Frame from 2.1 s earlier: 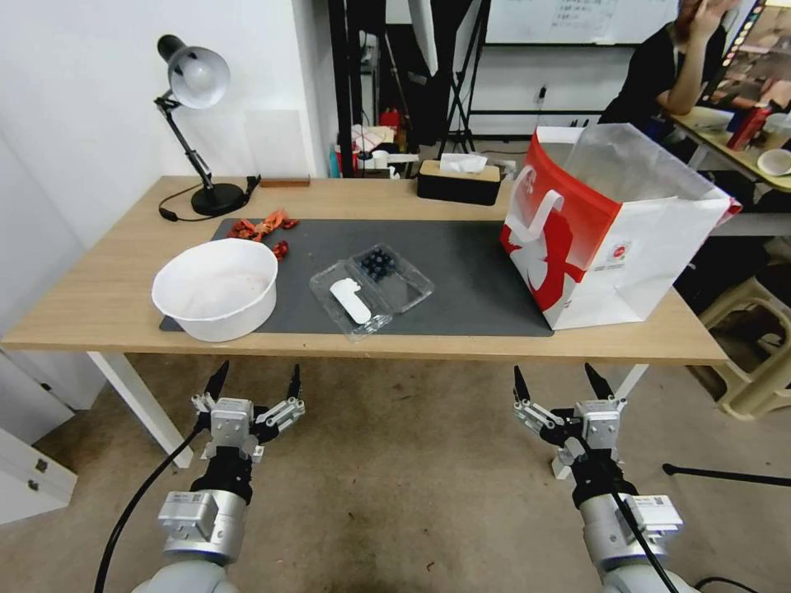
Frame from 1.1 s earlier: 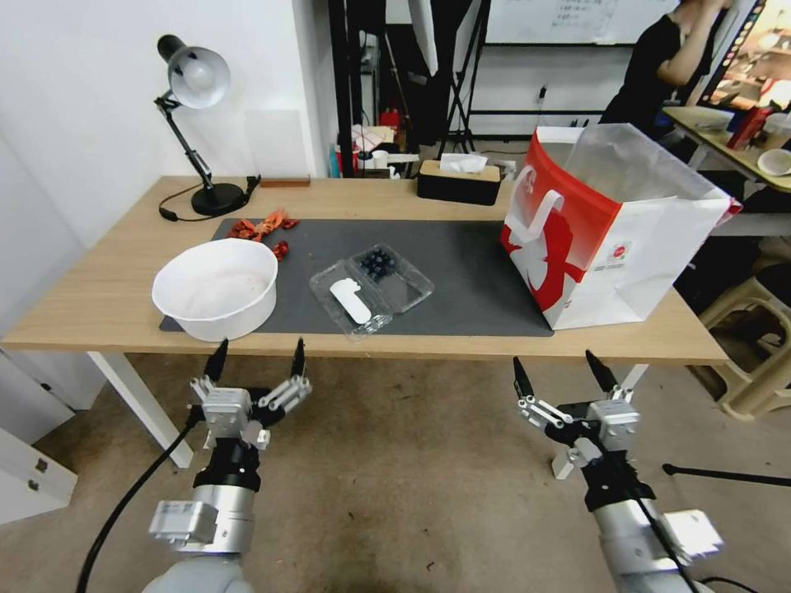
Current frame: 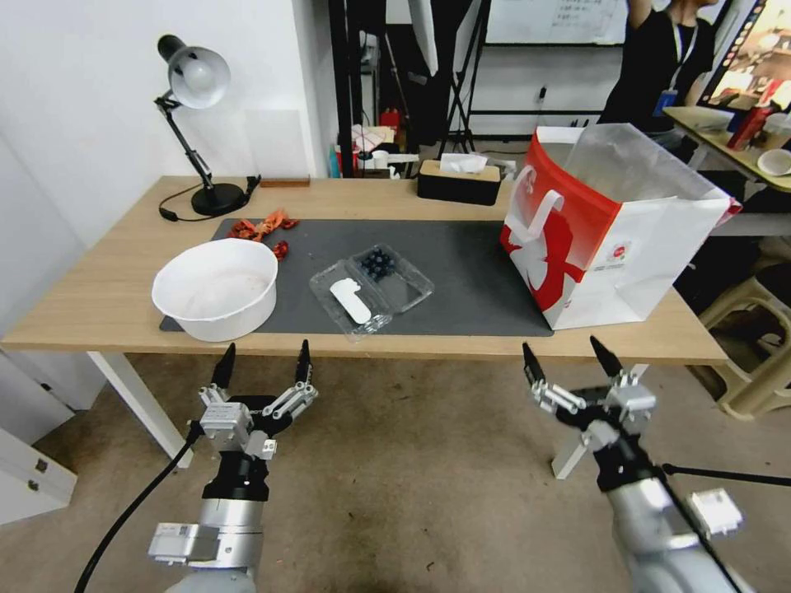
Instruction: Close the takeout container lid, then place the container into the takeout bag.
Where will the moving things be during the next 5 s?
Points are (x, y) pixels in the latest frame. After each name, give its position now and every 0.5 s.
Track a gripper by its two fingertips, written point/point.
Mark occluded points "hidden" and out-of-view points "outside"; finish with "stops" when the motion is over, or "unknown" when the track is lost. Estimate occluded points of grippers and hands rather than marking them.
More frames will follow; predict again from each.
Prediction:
clear plastic takeout container with blueberries: (372, 290) (372, 290) (372, 290) (372, 290) (372, 290) (372, 290) (372, 290) (373, 290) (382, 292) (394, 294) (399, 298)
robot's left gripper: (235, 346)/(304, 342) (232, 354)/(301, 350) (223, 364)/(292, 358) (221, 369)/(290, 361) (218, 372)/(286, 363) (218, 372)/(286, 363) (216, 371)/(284, 362) (217, 370)/(284, 360) (218, 369)/(285, 360) stops
robot's right gripper: (590, 341)/(525, 348) (544, 289)/(493, 299) (473, 256)/(429, 269) (451, 253)/(410, 271) (435, 246)/(399, 270) (435, 251)/(403, 279) (438, 256)/(407, 283) (450, 258)/(419, 287) (459, 263)/(429, 293) (469, 272)/(438, 304) (472, 278)/(441, 309)

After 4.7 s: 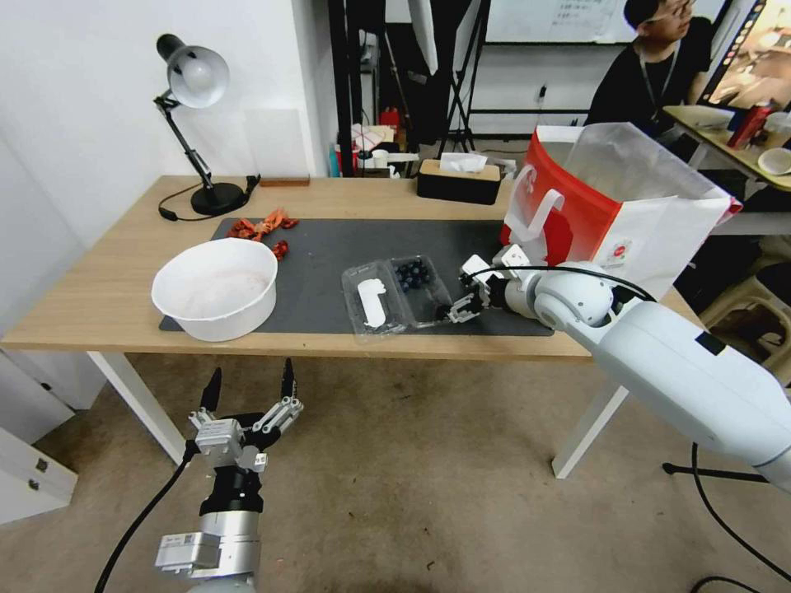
robot's left gripper: (223, 370)/(290, 361) (224, 371)/(290, 362) (224, 370)/(291, 362) (227, 369)/(294, 361) (243, 372)/(308, 367) (257, 383)/(321, 380) (304, 381)/(357, 371) (378, 372)/(403, 337) (424, 352)/(448, 317) (414, 341)/(439, 307) (401, 348)/(427, 314)
robot's right gripper: (471, 277)/(440, 308) (475, 278)/(443, 309) (479, 281)/(446, 311) (486, 250)/(444, 271) (562, 287)/(502, 299) (582, 394)/(517, 399) (565, 394)/(503, 402) (549, 396)/(489, 407) stops

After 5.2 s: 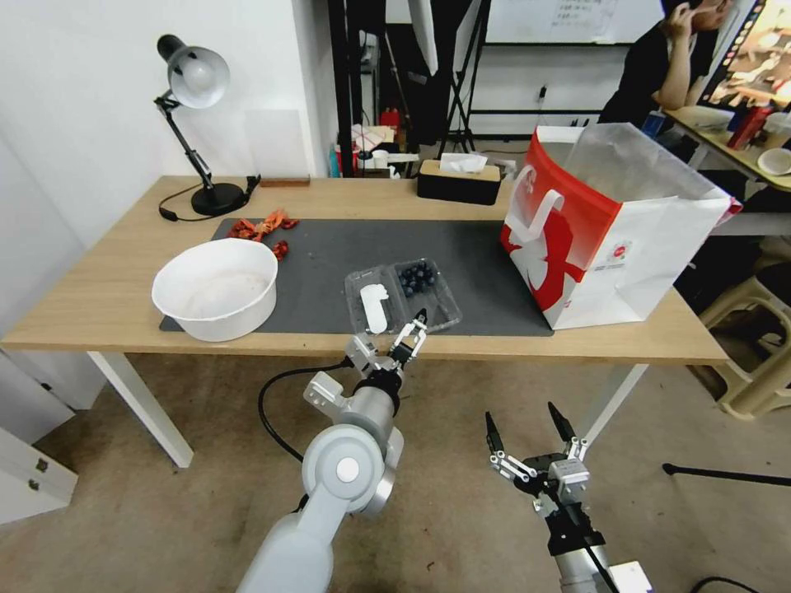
clear plastic takeout container with blueberries: (403, 300) (403, 299) (399, 295) (409, 288) (421, 287) (423, 284) (419, 281) stops
robot's left gripper: (401, 347)/(426, 312) (399, 340)/(423, 304) (391, 329)/(414, 295) (388, 308)/(420, 282) (415, 279)/(449, 259) (438, 300)/(475, 278) (440, 300)/(460, 289) (443, 296)/(444, 296) (454, 293)/(454, 293) (443, 293)/(443, 293) (435, 292)/(435, 292)
robot's right gripper: (548, 404)/(488, 415) (548, 407)/(488, 417) (547, 411)/(487, 421) (548, 411)/(487, 422) (549, 411)/(487, 422) (551, 396)/(489, 408) (573, 334)/(519, 341) (568, 283)/(535, 272) (542, 263)/(514, 241) (492, 263)/(460, 244) (462, 267)/(429, 249)

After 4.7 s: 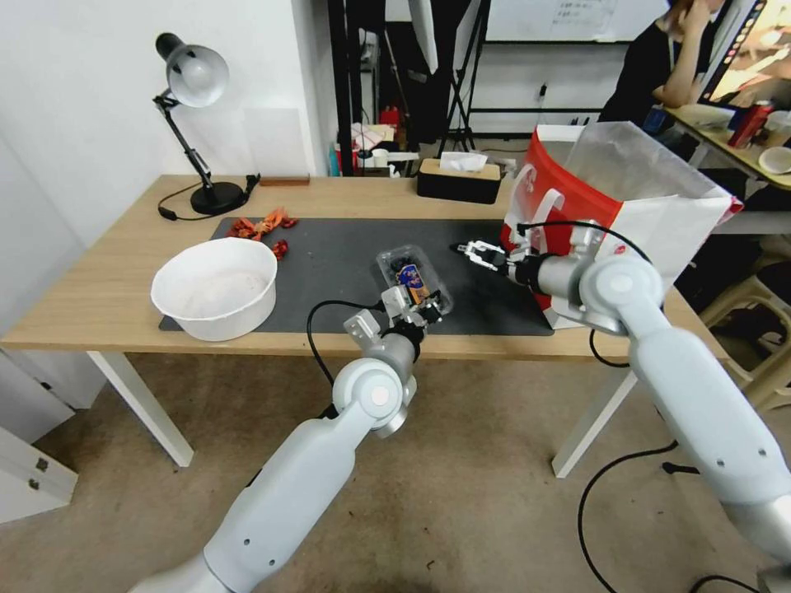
clear plastic takeout container with blueberries: (414, 284) (415, 284) (415, 283) (415, 282) (415, 281) (416, 281) (416, 273) (414, 268) (424, 237) (491, 130) (573, 124)
robot's left gripper: (440, 294)/(440, 293) (434, 292)/(434, 292) (433, 291)/(433, 291) (431, 289)/(431, 289) (430, 288)/(430, 288) (423, 286)/(423, 286) (352, 297)/(352, 297) (286, 325)/(294, 326) (244, 374)/(284, 374) (240, 382)/(295, 380) (247, 381)/(301, 378)
robot's right gripper: (485, 265)/(452, 246) (449, 269)/(415, 252) (446, 274)/(410, 260) (443, 278)/(408, 261) (435, 284)/(406, 270) (429, 283)/(419, 277) (426, 267)/(426, 267) (421, 265)/(421, 264) (423, 245)/(423, 245) (538, 98)/(538, 98) (656, 96)/(655, 96)

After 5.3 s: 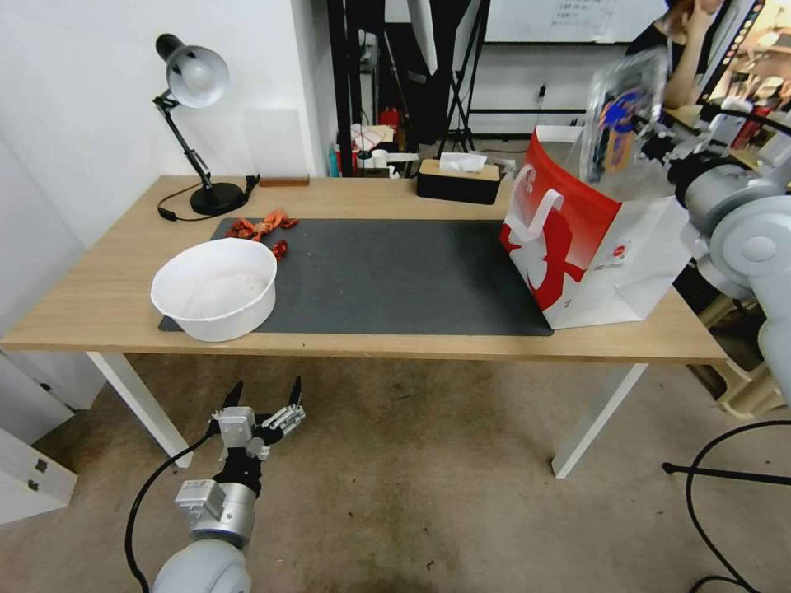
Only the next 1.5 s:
robot's right gripper: (651, 119)/(641, 115) (650, 126)/(608, 114) (623, 197)/(555, 212) (606, 333)/(543, 341)

